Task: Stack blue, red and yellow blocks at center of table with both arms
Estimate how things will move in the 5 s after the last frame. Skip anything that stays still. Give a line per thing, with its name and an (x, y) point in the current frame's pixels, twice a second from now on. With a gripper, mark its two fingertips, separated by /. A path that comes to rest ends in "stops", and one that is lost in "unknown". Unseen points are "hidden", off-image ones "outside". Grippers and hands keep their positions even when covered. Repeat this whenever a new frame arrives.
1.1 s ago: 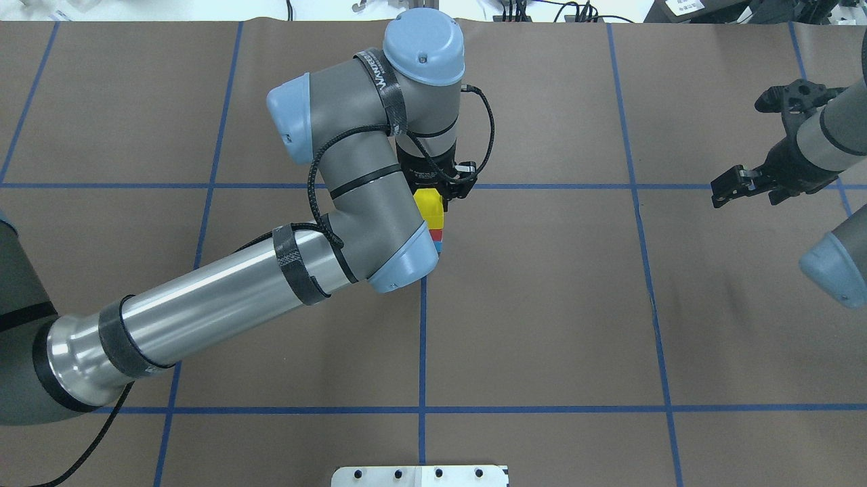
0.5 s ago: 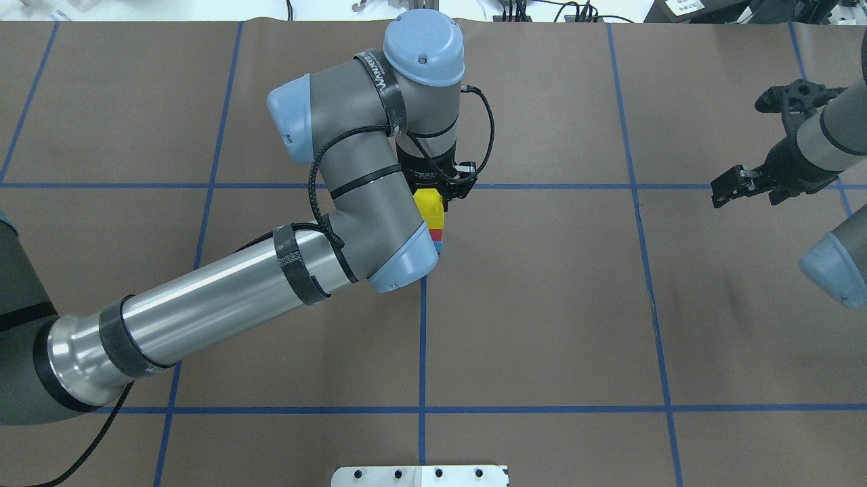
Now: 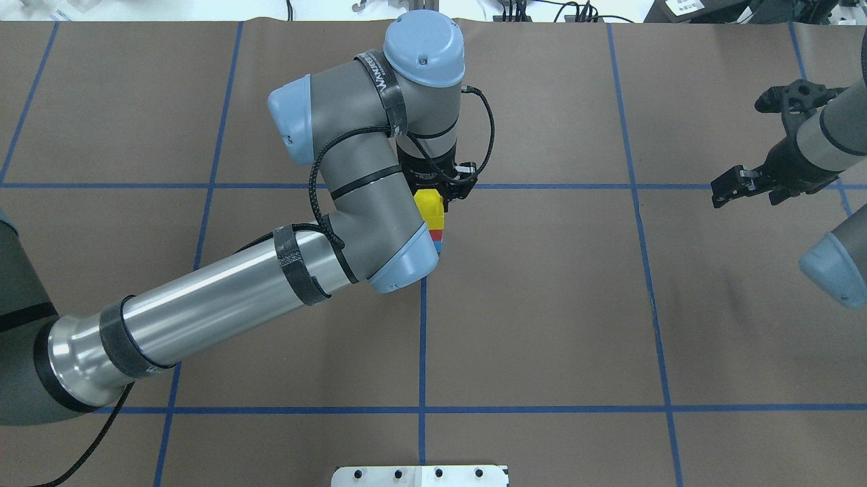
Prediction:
robot's left gripper: (412, 208)/(443, 208) (412, 209)/(446, 208) (402, 206)/(457, 206) (363, 206)/(421, 209) (189, 205)/(249, 220) outside/(52, 208) outside outside outside outside outside
robot's right gripper: (716, 204)/(769, 201) (716, 204)/(770, 201) (717, 204)/(770, 201) (717, 205)/(771, 201) (743, 197)/(796, 193) (816, 194)/outside (847, 197)/outside (863, 198)/outside stops

